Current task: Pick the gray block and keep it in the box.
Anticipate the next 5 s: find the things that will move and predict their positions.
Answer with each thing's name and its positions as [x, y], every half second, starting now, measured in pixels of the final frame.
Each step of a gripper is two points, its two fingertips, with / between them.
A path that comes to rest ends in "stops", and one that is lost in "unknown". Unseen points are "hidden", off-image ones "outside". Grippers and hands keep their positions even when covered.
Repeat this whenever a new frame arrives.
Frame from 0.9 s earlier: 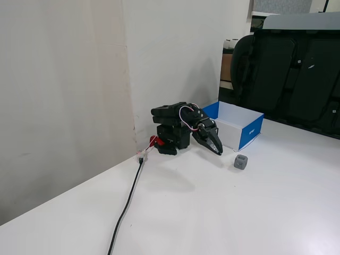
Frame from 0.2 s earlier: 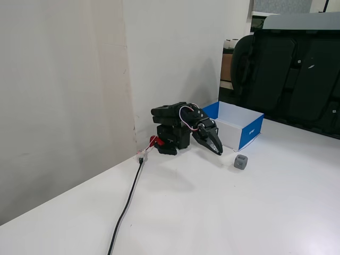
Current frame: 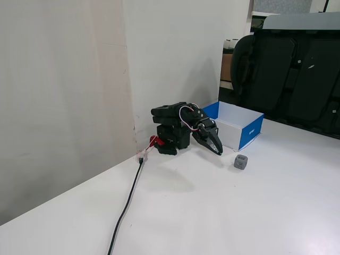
gray block: [241, 162] [241, 162] [241, 162] [241, 162] [241, 162] [241, 162] [241, 162] [243, 150] [247, 129] [250, 108] [241, 111]
black robot gripper: [220, 155]/[222, 153] [221, 145]/[224, 143] [228, 137]/[230, 135] [231, 140]/[234, 138] [231, 148]/[238, 146] [231, 154]/[244, 152] [232, 160]/[250, 158] [235, 151]/[254, 149] [242, 133]/[255, 129] [248, 114]/[256, 108] [239, 115]/[246, 108]

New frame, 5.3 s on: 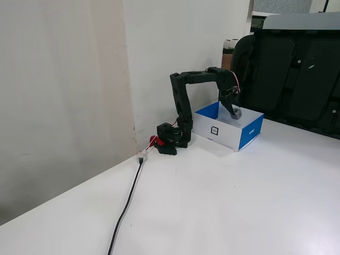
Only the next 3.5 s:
gray block: [236, 114] [240, 126] stops
black robot gripper: [234, 115]/[241, 108] [243, 107]/[246, 104] [252, 115]/[254, 113] [246, 138]/[249, 136] [240, 149]/[243, 147] [235, 151]/[237, 148] [232, 146]/[234, 143] [231, 147]/[233, 143]

